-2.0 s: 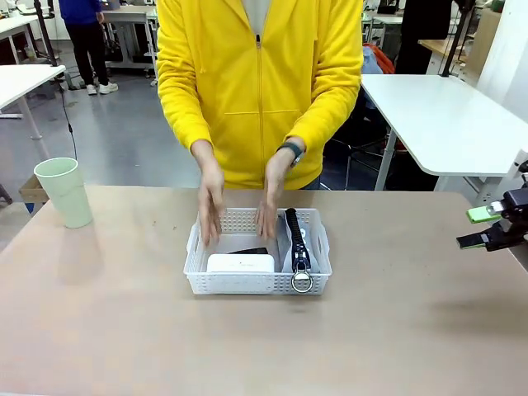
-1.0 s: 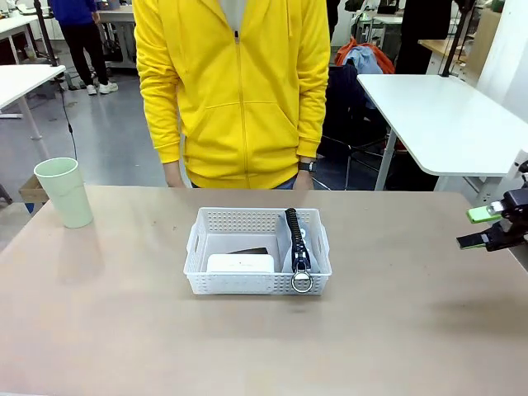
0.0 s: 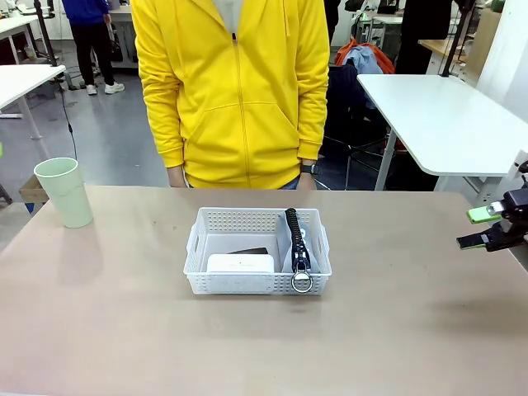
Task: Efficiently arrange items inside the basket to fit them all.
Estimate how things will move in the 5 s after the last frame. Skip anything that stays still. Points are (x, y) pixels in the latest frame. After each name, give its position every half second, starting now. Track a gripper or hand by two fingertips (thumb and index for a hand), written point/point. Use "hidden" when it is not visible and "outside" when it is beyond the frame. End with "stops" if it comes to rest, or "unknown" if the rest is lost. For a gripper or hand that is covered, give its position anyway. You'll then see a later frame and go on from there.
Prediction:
hand on the left: (189, 201)/(184, 215) (195, 199)/(190, 212) (218, 196)/(213, 210) stops
hand on the right: (295, 202)/(299, 215) (300, 203)/(304, 216) (317, 202)/(320, 216) stops
robot's left gripper: outside (4, 193)/outside (5, 189)/outside (15, 235)/(14, 220) (36, 238)/(32, 221) (48, 243)/(44, 228) (62, 234)/(54, 219) (65, 230)/(55, 215) (69, 230)/(59, 214) (70, 223)/(61, 206) (75, 213)/(63, 195)

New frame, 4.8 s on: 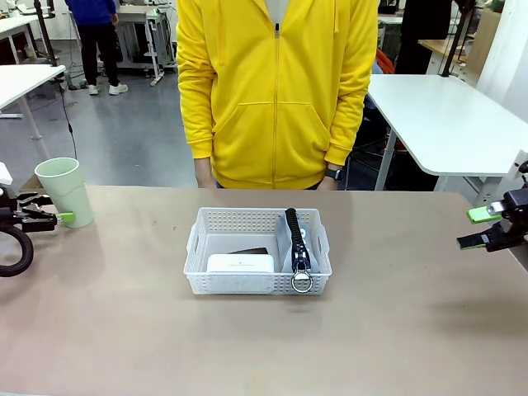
pale green plastic cup: (65, 192) (69, 191) (70, 190) (71, 189) (68, 188) (20, 181) (0, 185) (3, 177) (69, 164) (184, 216) (210, 227)
robot's left gripper: (72, 217)/(60, 199) (79, 207)/(67, 190) (83, 197)/(72, 181) (85, 187)/(80, 180) (82, 186)/(76, 177) (19, 169)/(23, 158) outside outside (66, 164)/(87, 143) (192, 239)/(216, 215) (211, 248)/(233, 224)

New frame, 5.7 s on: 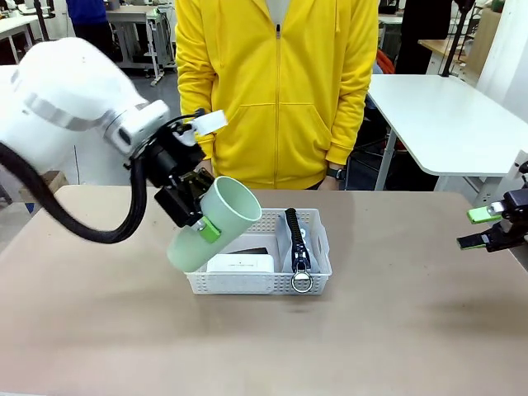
pale green plastic cup: (215, 224) (222, 222) (228, 219) (234, 219) (239, 227) (241, 231) (243, 239) stops
robot's left gripper: (219, 238)/(236, 220) (239, 225)/(242, 208) (248, 233)/(245, 212) (246, 240)/(244, 218) (252, 247)/(251, 225) (252, 247)/(250, 225) (253, 246)/(251, 223) (257, 211)/(256, 191) (183, 199)/(182, 184) (67, 219)/(81, 217) (31, 231)/(59, 235)

